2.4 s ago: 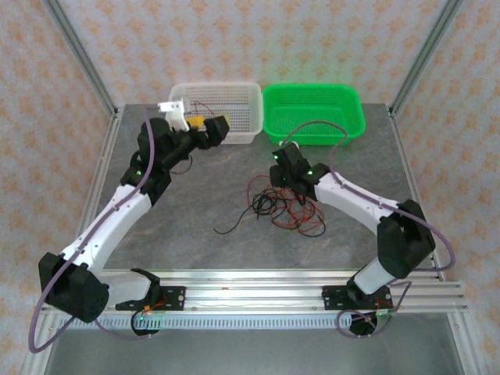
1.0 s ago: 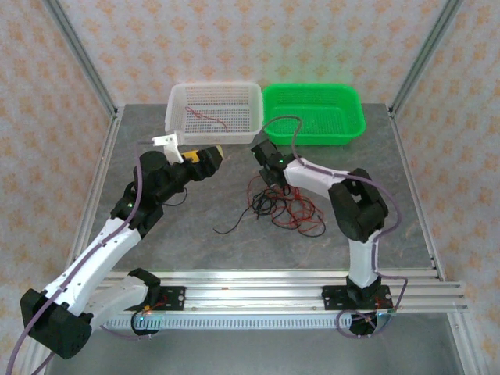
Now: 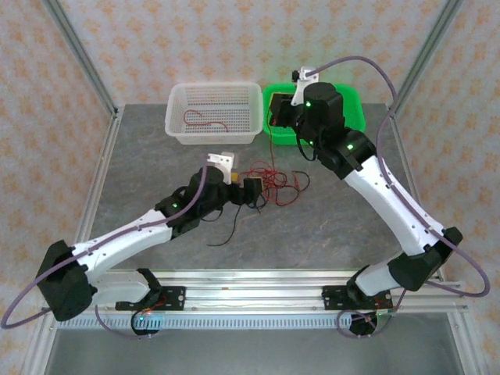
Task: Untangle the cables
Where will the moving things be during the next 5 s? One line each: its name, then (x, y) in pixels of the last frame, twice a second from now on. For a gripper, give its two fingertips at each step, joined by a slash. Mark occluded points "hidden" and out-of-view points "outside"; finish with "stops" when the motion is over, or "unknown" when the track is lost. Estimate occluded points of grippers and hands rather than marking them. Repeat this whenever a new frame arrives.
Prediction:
red cable: (270, 155) (268, 146) (273, 131) (280, 115) (286, 100) (283, 91) (281, 82) (255, 71) (237, 95) (224, 117) (226, 122)
black cable: (234, 220) (235, 220) (230, 218) (224, 216) (219, 214) stops
red cable: (262, 177) (266, 179) (256, 178) (243, 177) (232, 176) stops
red cable: (280, 187) (278, 186) (269, 189) (259, 192) (251, 195) stops
black cable: (257, 193) (260, 192) (252, 191) (243, 190) (235, 190) stops
black cable: (288, 184) (282, 183) (278, 188) (275, 195) (272, 200) stops
robot's left gripper: (237, 175)/(259, 179) (261, 158)/(286, 165) (249, 171)/(271, 176) (234, 198)/(254, 202) (235, 197)/(256, 201) (237, 183)/(264, 188) (216, 143)/(247, 145) (198, 159)/(227, 159) (194, 169)/(222, 168) (189, 173)/(216, 174) (188, 176)/(214, 176)
robot's right gripper: (275, 96)/(275, 96) (273, 88)/(273, 88) (281, 82)/(281, 82) (308, 47)/(308, 47) (332, 19)/(332, 19) outside outside outside (237, 13)/(237, 13) (223, 81)/(223, 81) (227, 105)/(227, 105)

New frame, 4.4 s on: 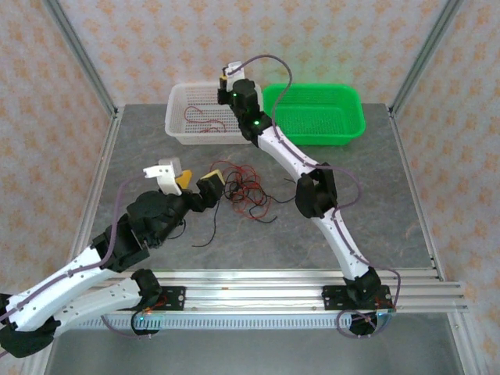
black cable: (217, 214) (217, 214) (217, 214) (217, 214) (217, 214) (217, 214) (217, 214) (217, 213) (222, 202) (228, 194) (232, 188)
robot's left gripper: (190, 171)/(218, 171) (187, 175)/(212, 175) (194, 177)/(220, 175) (194, 187)/(217, 182) (189, 232)/(206, 222) (192, 255)/(205, 242) (197, 242)/(205, 234) (201, 237)/(201, 237) (211, 210)/(211, 210) (216, 193)/(216, 193) (223, 167)/(223, 167)
robot's right gripper: (224, 77)/(224, 77) (225, 102)/(225, 102) (231, 118)/(242, 116) (231, 110)/(249, 106) (241, 111)/(261, 107) (250, 135)/(269, 130) (249, 138)/(268, 133) (249, 140)/(268, 135) (250, 161)/(266, 159) (238, 176)/(253, 178) (235, 190)/(248, 191)

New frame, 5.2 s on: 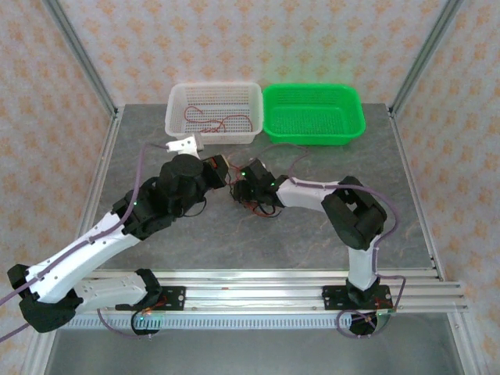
black cable: (234, 186) (230, 180) (227, 167) (223, 154) (204, 148) (205, 152) (224, 158) (237, 160) (247, 159) (256, 159) (273, 132)
red cable: (235, 179) (233, 180) (237, 182) (242, 184) (255, 187) (263, 189) stops
red cable: (257, 198) (258, 196) (262, 196) (266, 196) (282, 200) (292, 205) (297, 207) stops
black cable: (242, 193) (246, 197) (251, 198) (256, 199) (269, 202) (275, 204) stops
black cable: (274, 198) (276, 198) (281, 196) (287, 195) (302, 199) (310, 201) stops
robot's left gripper: (223, 158)/(223, 158) (209, 134)/(209, 134) (198, 104)/(198, 104) (180, 77)/(180, 77) (169, 64)/(169, 64) (163, 65)/(163, 65) (203, 81)/(203, 81) (251, 92)/(251, 92) (256, 93)/(256, 93) (246, 94)/(260, 95) (205, 115)/(236, 117)
robot's right gripper: (239, 191)/(252, 192) (245, 193)/(259, 194) (253, 194)/(267, 195) (261, 195)/(276, 196) (274, 198)/(289, 200) (283, 197)/(299, 198) (277, 168)/(295, 159) (247, 135)/(264, 117) (256, 111)/(269, 103) (263, 101)/(263, 101) (297, 47)/(297, 47)

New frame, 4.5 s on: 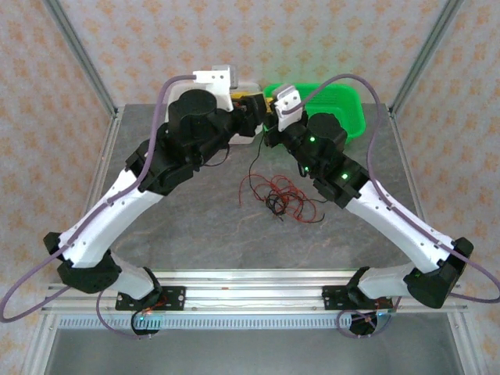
black cable: (256, 159) (273, 132) (290, 106) (302, 88) (298, 108) (296, 117) (297, 117) (300, 115) stops
robot's left gripper: (247, 94)/(260, 94) (205, 115)/(236, 117) (229, 137)/(256, 140) (234, 144)/(261, 148) (234, 152)/(261, 156) (228, 152)/(254, 155) (229, 160)/(254, 163) (229, 164)/(253, 167) (220, 171)/(244, 170) (219, 200)/(240, 197) (225, 188)/(244, 189)
robot's right gripper: (263, 102)/(263, 102) (296, 48)/(296, 48) outside (328, 2)/(328, 2) (311, 50)/(311, 50) (312, 93)/(312, 93) (316, 115)/(320, 116) (307, 116)/(325, 118) (314, 83)/(335, 87) (316, 112)/(337, 117) (313, 167)/(331, 173)

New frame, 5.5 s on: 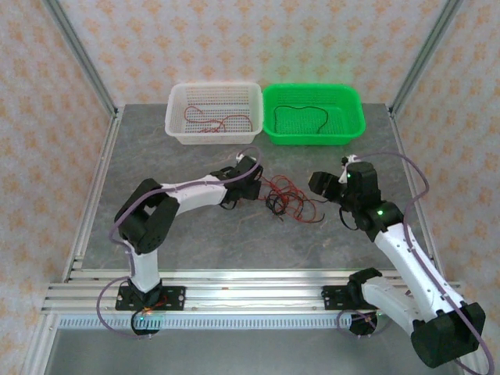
red cable: (266, 189) (268, 189) (271, 186) (274, 183) (274, 182) (273, 182) (272, 181) (269, 181) (264, 178) (248, 161) (237, 135)
robot's left gripper: (235, 182)/(253, 186) (242, 178)/(248, 181) (248, 169)/(248, 169) (261, 169)/(261, 169) (261, 175)/(261, 175) (260, 173)/(260, 173) (260, 173)/(260, 173) (259, 171)/(259, 171) (252, 165)/(252, 165) (239, 142)/(239, 142) (222, 117)/(222, 117)
robot's right gripper: (314, 178)/(331, 184) (314, 184)/(331, 191) (309, 195)/(324, 203) (284, 201)/(297, 208) (293, 185)/(300, 195) (281, 172)/(285, 184) (289, 178)/(290, 191) (283, 182)/(284, 189) (284, 188)/(284, 188) (292, 198)/(292, 198) (298, 203)/(298, 203)

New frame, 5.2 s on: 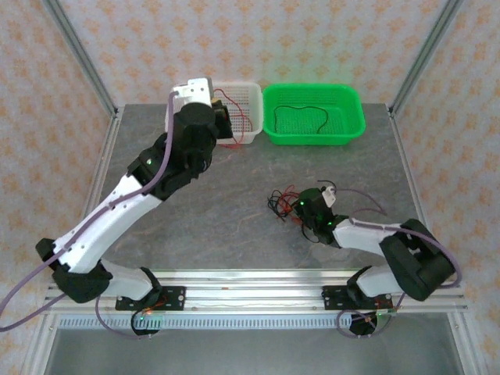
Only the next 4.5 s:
red cable: (233, 124) (221, 102) (213, 102) (216, 117) stops
robot's left gripper: (214, 101)/(214, 101) (199, 74)/(199, 74) (198, 77)/(198, 77) (203, 99)/(203, 99) (193, 108)/(209, 104) (196, 96)/(224, 92) (190, 125)/(219, 119) (200, 153)/(228, 149) (209, 167)/(236, 164) (215, 175)/(242, 173)
robot's right gripper: (299, 202)/(300, 202) (286, 183)/(303, 191) (291, 190)/(309, 197) (291, 190)/(310, 197) (291, 190)/(310, 197) (289, 193)/(308, 199) (283, 198)/(297, 201) (270, 200)/(283, 202) (268, 194)/(280, 196) (267, 194)/(277, 195)

